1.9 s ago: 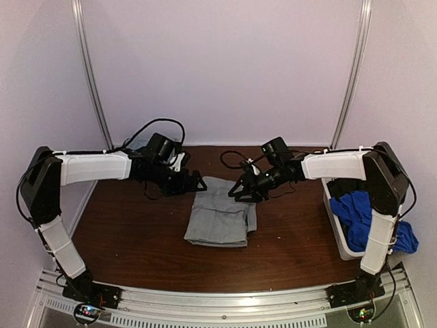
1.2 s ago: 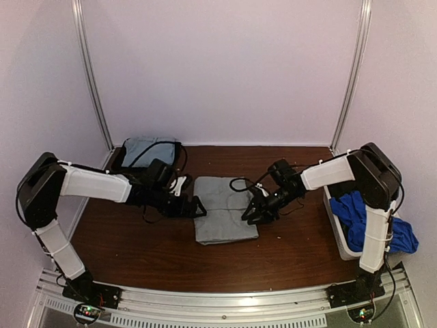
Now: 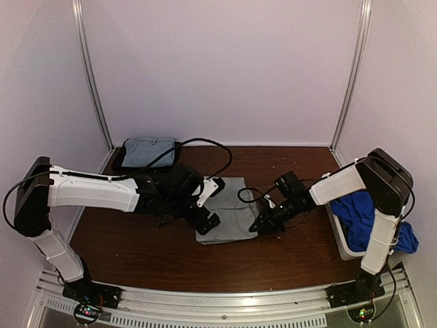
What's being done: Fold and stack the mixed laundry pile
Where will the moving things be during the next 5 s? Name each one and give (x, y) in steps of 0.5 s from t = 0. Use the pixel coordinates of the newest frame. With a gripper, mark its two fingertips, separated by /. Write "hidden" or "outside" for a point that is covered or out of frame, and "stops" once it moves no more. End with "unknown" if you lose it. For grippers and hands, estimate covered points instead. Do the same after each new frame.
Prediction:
grey collared shirt: (225, 210) (221, 202) (218, 200) (222, 202) (246, 205) (238, 219) (230, 233) (227, 238) (227, 238) (224, 235) (217, 230)
robot's left gripper: (201, 204)/(219, 223) (213, 207)/(226, 236) (221, 205)/(232, 229) (223, 208)/(224, 212) (246, 185)/(246, 186) (225, 205)/(225, 205) (200, 225)/(208, 222) (182, 195)/(193, 195) (196, 208)/(204, 210) (198, 211)/(198, 211) (181, 210)/(181, 210)
robot's right gripper: (250, 230)/(251, 231) (240, 213)/(241, 214) (236, 209)/(236, 209) (236, 206)/(236, 207) (286, 136)/(292, 148) (298, 146)/(305, 158) (283, 177)/(291, 187) (280, 217)/(290, 225) (269, 239)/(279, 246) (266, 232)/(266, 232) (253, 208)/(253, 208)

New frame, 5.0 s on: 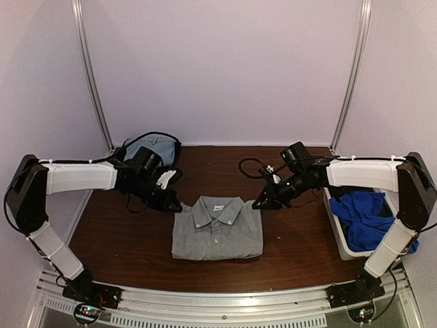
grey collared shirt: (217, 230) (213, 232) (209, 221) (205, 215) (204, 207) (203, 208) (204, 208) (207, 208) (210, 207) (212, 205) (214, 203)
robot's left gripper: (181, 210)/(181, 210) (174, 221)/(175, 221) (170, 209)/(170, 209) (169, 204)/(170, 204) (163, 199)/(171, 198) (178, 197)/(186, 194) (184, 222)/(189, 216) (141, 192)/(154, 181) (130, 212)/(147, 199) (130, 219)/(147, 206) (136, 220)/(152, 207)
robot's right gripper: (253, 208)/(253, 208) (248, 216)/(248, 216) (245, 203)/(245, 203) (240, 200)/(240, 200) (235, 190)/(244, 192) (216, 186)/(224, 193) (223, 213)/(228, 221) (221, 194)/(230, 195) (176, 228)/(182, 222) (178, 234)/(183, 227) (189, 224)/(189, 224)

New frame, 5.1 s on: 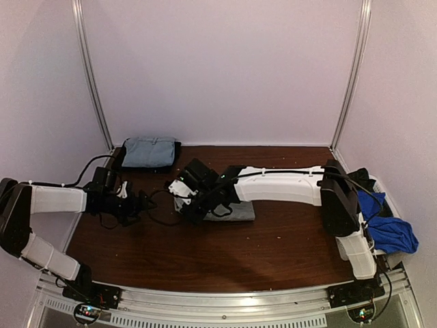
grey collared shirt: (214, 203) (212, 203) (210, 205) (210, 184) (198, 161) (179, 148) (166, 137) (157, 137) (151, 142) (145, 147) (145, 147)
robot's left gripper: (141, 218)/(157, 205) (165, 212)/(178, 196) (183, 207)/(190, 198) (193, 177)/(193, 177) (190, 141)/(190, 141) (163, 131)/(163, 131) (159, 116)/(160, 116) (148, 117)/(148, 117) (133, 129)/(133, 129) (119, 135)/(138, 136) (112, 111)/(131, 104)
robot's right gripper: (187, 214)/(187, 214) (185, 213)/(185, 213) (182, 216)/(182, 216) (202, 215)/(209, 209) (234, 195)/(242, 191) (234, 197)/(242, 194) (232, 199)/(241, 196) (233, 199)/(241, 196) (237, 204)/(246, 200) (237, 187)/(256, 181) (279, 139)/(304, 141)

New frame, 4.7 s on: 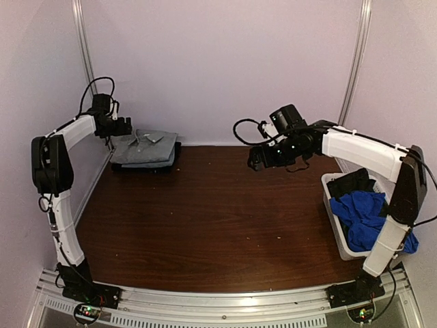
blue printed T-shirt: (370, 222) (370, 222) (370, 222) (370, 217) (359, 165) (288, 177) (206, 222) (191, 230) (194, 229) (233, 223) (255, 220)
robot's left gripper: (113, 132)/(132, 129) (133, 126)/(153, 122) (156, 143)/(177, 140) (155, 141)/(176, 139) (150, 139)/(172, 136) (130, 135)/(151, 126) (122, 151)/(144, 144) (117, 184)/(139, 179) (116, 190)/(138, 184) (122, 196)/(140, 191) (195, 186)/(210, 186)
robot's right gripper: (249, 164)/(273, 160) (305, 138)/(331, 146) (352, 214)/(378, 230) (368, 226)/(370, 228) (359, 117)/(360, 118) (242, 68)/(242, 68) (290, 138)/(304, 148) (205, 222)/(220, 221) (202, 252)/(217, 249) (258, 191)/(273, 192) (269, 215)/(285, 214)

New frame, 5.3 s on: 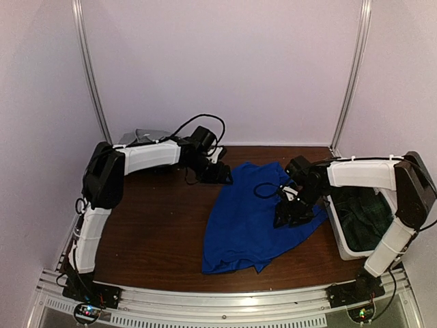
blue printed T-shirt: (255, 219) (246, 226) (223, 241) (223, 241) (223, 241) (223, 241) (223, 241) (223, 241) (224, 239) (227, 235) (230, 231)
robot's left gripper: (218, 183)/(232, 183) (210, 206)/(211, 206) (166, 216)/(179, 217) (157, 196)/(171, 196) (152, 194)/(168, 195) (157, 190)/(173, 191) (165, 197)/(179, 199) (165, 195)/(180, 197) (162, 192)/(177, 194) (160, 187)/(175, 189) (162, 185)/(177, 187)
robot's right gripper: (274, 227)/(290, 226) (275, 221)/(290, 222) (252, 186)/(265, 187) (230, 181)/(244, 181) (224, 194)/(240, 185) (232, 188)/(232, 188) (250, 129)/(255, 129) (231, 183)/(245, 179) (227, 192)/(239, 186) (237, 189)/(237, 189) (244, 164)/(244, 164)

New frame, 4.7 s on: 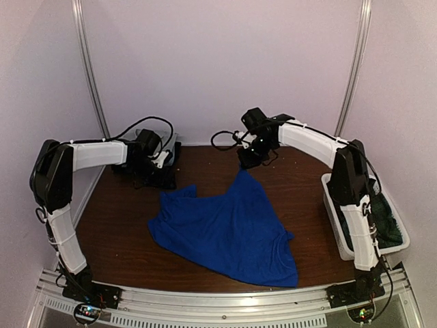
blue printed T-shirt: (229, 233) (231, 229) (229, 232) (229, 232) (229, 232) (233, 225) (243, 212) (252, 212) (257, 220) (219, 178) (214, 218)
robot's left gripper: (161, 186)/(176, 188) (164, 185)/(178, 187) (164, 183)/(178, 185) (165, 183)/(178, 185) (165, 182)/(179, 184) (169, 190)/(180, 192) (156, 179)/(156, 179) (153, 195)/(166, 195) (187, 210)/(187, 210) (144, 161)/(145, 161) (134, 214)/(151, 213)
robot's right gripper: (242, 168)/(243, 168) (242, 186)/(242, 186) (227, 203)/(238, 200) (229, 208)/(240, 206) (233, 218)/(234, 218) (249, 179)/(249, 179) (273, 131)/(273, 131) (312, 145)/(312, 145) (305, 147)/(305, 147) (285, 131)/(285, 132) (305, 200)/(305, 200)

